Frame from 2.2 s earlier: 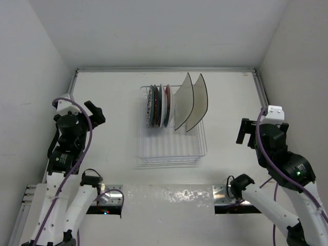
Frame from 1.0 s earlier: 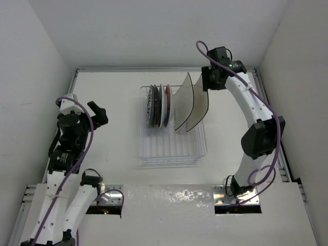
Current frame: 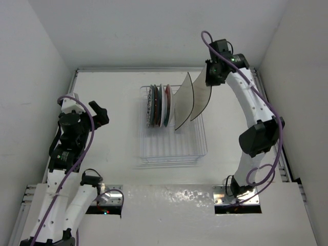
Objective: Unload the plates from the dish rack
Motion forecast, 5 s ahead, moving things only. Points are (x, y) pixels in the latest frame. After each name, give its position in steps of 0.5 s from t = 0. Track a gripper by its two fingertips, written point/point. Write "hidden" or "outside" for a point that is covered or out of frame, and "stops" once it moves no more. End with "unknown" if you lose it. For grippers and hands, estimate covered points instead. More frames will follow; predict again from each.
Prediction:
cream square plate with black rim: (201, 93) (237, 87) (242, 108) (234, 110) (230, 107) stops
cream square plate with black rim: (183, 101) (183, 101) (183, 101) (183, 101) (183, 101) (183, 101) (183, 101) (183, 102) (183, 102) (193, 92) (223, 89)
robot's left gripper: (86, 116)/(105, 109) (86, 116)/(106, 109) (88, 117)/(108, 110) (90, 117)/(109, 111) (91, 117)/(110, 111) (87, 118)/(107, 111) (82, 122)/(101, 113) stops
robot's right gripper: (210, 84)/(211, 84) (248, 83)/(250, 83) (253, 110)/(254, 111) (243, 111)/(243, 113) (232, 113)/(235, 125) (225, 102)/(236, 116) (184, 74)/(202, 73) (185, 93)/(195, 90) (190, 92)/(191, 92) (197, 84)/(198, 84) (249, 83)/(250, 84)

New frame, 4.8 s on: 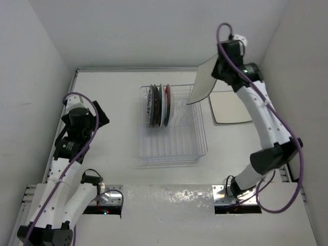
cream square plate with black rim: (204, 80) (245, 99) (245, 108) (241, 113) (236, 117) (234, 115) (231, 107) (231, 105) stops
robot's left gripper: (84, 122)/(103, 113) (85, 121)/(104, 113) (87, 120)/(106, 113) (87, 120)/(106, 113) stops
robot's right gripper: (219, 72)/(220, 72) (259, 103)/(260, 103) (252, 115)/(252, 116) (247, 121)/(247, 122) (240, 124)/(241, 131) (234, 117)/(238, 131) (230, 110)/(236, 125) (227, 109)/(233, 124) (226, 108)/(234, 123) (202, 80)/(217, 86) (167, 88)/(178, 85)

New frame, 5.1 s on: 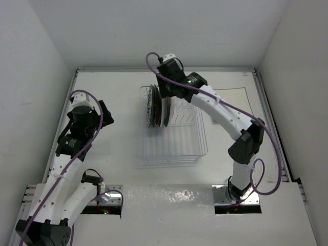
red plate with teal flower: (168, 106) (168, 106) (168, 106) (168, 103) (176, 87) (181, 89) (157, 118) (149, 121) (144, 118) (131, 107) (109, 99)
robot's left gripper: (89, 120)/(109, 113) (89, 120)/(109, 113) (89, 119)/(109, 113) (89, 119)/(109, 113) (90, 119)/(109, 113) (109, 113)/(126, 113) (130, 117)/(139, 122) (134, 120)/(139, 124) (134, 120)/(135, 121) (122, 114)/(123, 113) (99, 105)/(100, 103)
robot's right gripper: (166, 91)/(176, 88) (170, 94)/(178, 91) (172, 99)/(176, 98) (174, 95)/(175, 95) (182, 79)/(183, 79) (196, 79)/(197, 79) (168, 110)/(169, 109) (159, 110)/(160, 109) (159, 106)/(161, 104) (170, 97)/(180, 96) (184, 105)/(200, 102)

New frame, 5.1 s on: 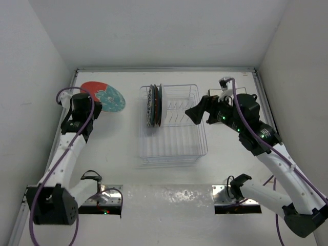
red plate with teal flower: (102, 97) (109, 107) (112, 106) stops
red plate with teal flower: (160, 105) (160, 105) (160, 105) (160, 105) (160, 105) (160, 105) (161, 105) (163, 102) (173, 86) (174, 94) (148, 120)
robot's left gripper: (97, 105)/(98, 103) (104, 114)/(105, 112) (104, 117)/(110, 103) (94, 125)/(103, 110) (72, 113)/(90, 101) (75, 122)/(93, 112) (74, 122)/(92, 112) (74, 122)/(92, 112) (77, 121)/(96, 112) (117, 106)/(127, 109) (125, 109)/(131, 114)
robot's right gripper: (186, 111)/(203, 107) (189, 125)/(205, 120) (186, 128)/(203, 126) (174, 117)/(193, 114) (164, 92)/(172, 90) (163, 94)/(168, 92) (167, 95)/(167, 94) (168, 92)/(168, 92) (180, 74)/(181, 74) (186, 83)/(187, 82) (161, 102)/(162, 102)

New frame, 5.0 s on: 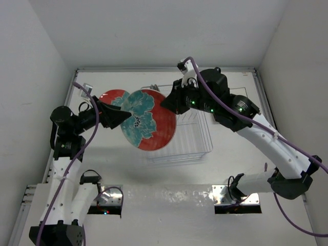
red plate with teal flower: (149, 120) (145, 112) (133, 91) (104, 83) (112, 102) (113, 104) stops
robot's left gripper: (125, 109)/(130, 113) (130, 113)/(130, 113) (117, 86)/(117, 86) (94, 93)/(94, 92) (101, 109)/(102, 107) (99, 113)/(105, 98) (98, 113)/(109, 100) (98, 118)/(111, 107) (87, 105)/(102, 93) (80, 124)/(97, 113) (81, 125)/(98, 114)
robot's right gripper: (162, 102)/(163, 102) (160, 96)/(163, 95) (179, 89)/(196, 86) (192, 112)/(210, 107) (191, 122)/(209, 116) (190, 124)/(207, 118) (192, 125)/(210, 119) (193, 128)/(210, 122) (189, 128)/(206, 124) (165, 99)/(182, 95) (155, 89)/(164, 86)

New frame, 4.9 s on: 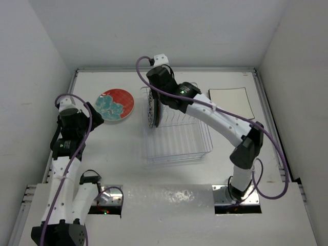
dark blue plate with white blossoms: (158, 106) (158, 106) (158, 106) (158, 106) (159, 104) (160, 100) (165, 89) (174, 88) (154, 113) (144, 128) (146, 124)
robot's left gripper: (81, 125)/(99, 115) (81, 125)/(99, 115) (81, 125)/(99, 115) (81, 125)/(99, 115) (82, 125)/(99, 115) (82, 125)/(99, 115) (82, 125)/(99, 115) (86, 123)/(103, 114) (114, 109)/(125, 111) (119, 117)/(128, 119) (126, 121)/(127, 121)
robot's right gripper: (157, 88)/(166, 86) (157, 90)/(164, 88) (157, 94)/(163, 92) (160, 98)/(164, 96) (164, 97)/(165, 97) (164, 93)/(165, 92) (167, 82)/(168, 81) (190, 71)/(191, 71) (165, 101)/(166, 100) (155, 109)/(155, 108) (159, 104)/(161, 103)

